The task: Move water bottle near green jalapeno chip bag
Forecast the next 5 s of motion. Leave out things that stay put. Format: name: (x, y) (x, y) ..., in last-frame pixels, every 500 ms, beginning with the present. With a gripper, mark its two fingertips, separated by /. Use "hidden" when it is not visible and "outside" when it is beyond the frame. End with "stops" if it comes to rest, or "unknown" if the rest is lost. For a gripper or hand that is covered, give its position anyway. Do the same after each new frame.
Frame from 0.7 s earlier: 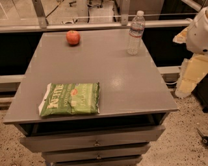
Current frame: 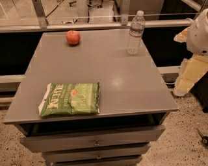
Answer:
clear plastic water bottle: (136, 34) (136, 34) (136, 34) (136, 34) (136, 34) (136, 34) (135, 34) (133, 33) (132, 30) (129, 32) (119, 42)
robot gripper with yellow fingers: (178, 94)/(175, 39) (169, 85)/(176, 37) (157, 70)/(171, 29) (146, 55)/(164, 20) (137, 45)/(157, 15) (133, 41)/(152, 16) (127, 38)/(141, 21) (123, 35)/(131, 24) (122, 32)/(130, 21) (120, 34)/(127, 23) (110, 44)/(117, 31)

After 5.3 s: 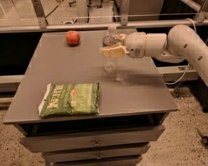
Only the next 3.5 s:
clear plastic water bottle: (111, 49) (96, 53) (90, 56) (89, 59) (89, 61) stops
robot gripper with yellow fingers: (101, 51)/(109, 38) (85, 57)/(94, 41) (78, 60)/(88, 44) (77, 63)/(86, 47) (77, 65)/(86, 49) (78, 70)/(89, 47) (82, 79)/(95, 43) (94, 68)/(106, 28)

